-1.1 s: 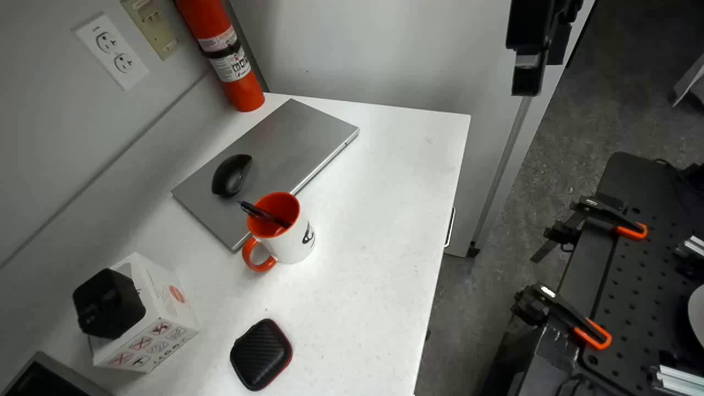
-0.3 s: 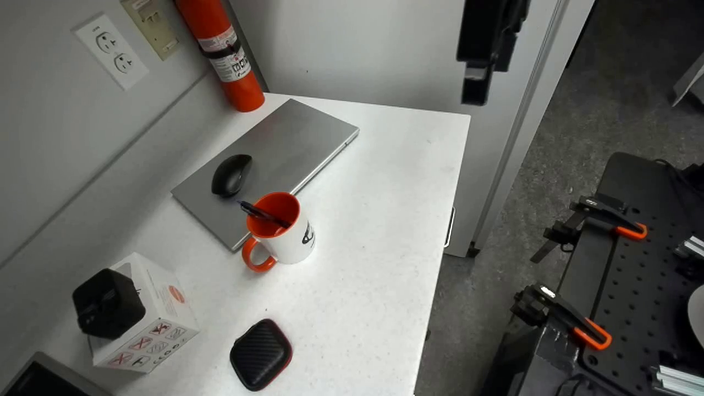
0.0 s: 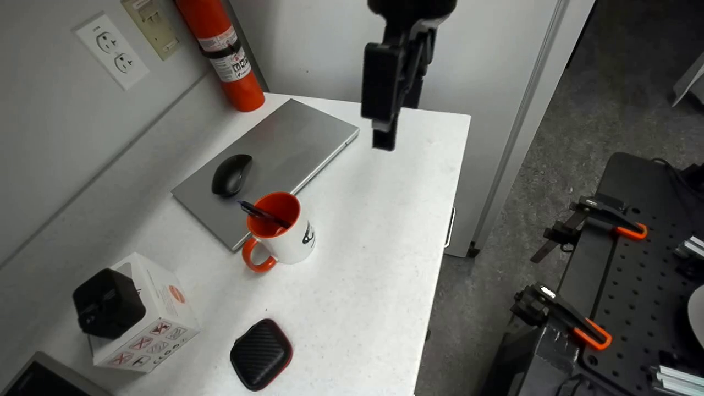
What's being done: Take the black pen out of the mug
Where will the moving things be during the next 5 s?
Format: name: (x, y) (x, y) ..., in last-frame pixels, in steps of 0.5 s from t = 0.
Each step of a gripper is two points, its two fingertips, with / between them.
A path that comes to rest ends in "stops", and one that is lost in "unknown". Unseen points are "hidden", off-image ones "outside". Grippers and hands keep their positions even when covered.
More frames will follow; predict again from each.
black pen: (268, 218) (268, 218) (268, 218) (268, 218) (268, 218) (268, 218) (268, 218) (268, 218) (262, 209) (252, 196) (242, 184)
robot gripper: (383, 148)/(409, 107) (356, 167)/(384, 125) (302, 177)/(335, 137) (260, 186)/(295, 149) (258, 189)/(289, 153) (256, 207)/(285, 168) (242, 219)/(270, 177) (233, 221)/(255, 188) (224, 207)/(241, 183) (214, 185)/(225, 168) (205, 164)/(210, 153)

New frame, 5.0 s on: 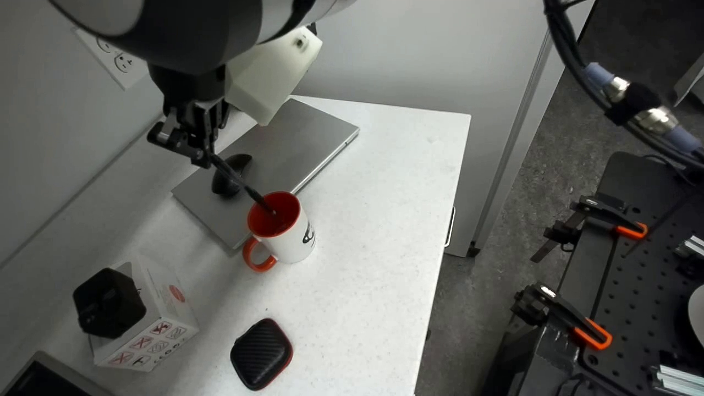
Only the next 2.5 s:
black pen: (242, 184) (286, 152) (366, 197) (361, 203) (356, 209) (351, 216)
robot gripper: (205, 164)/(210, 153) (248, 126)/(254, 116) (332, 177)/(338, 168) (327, 187)/(332, 179) (318, 189)/(331, 175) (308, 187)/(333, 165)

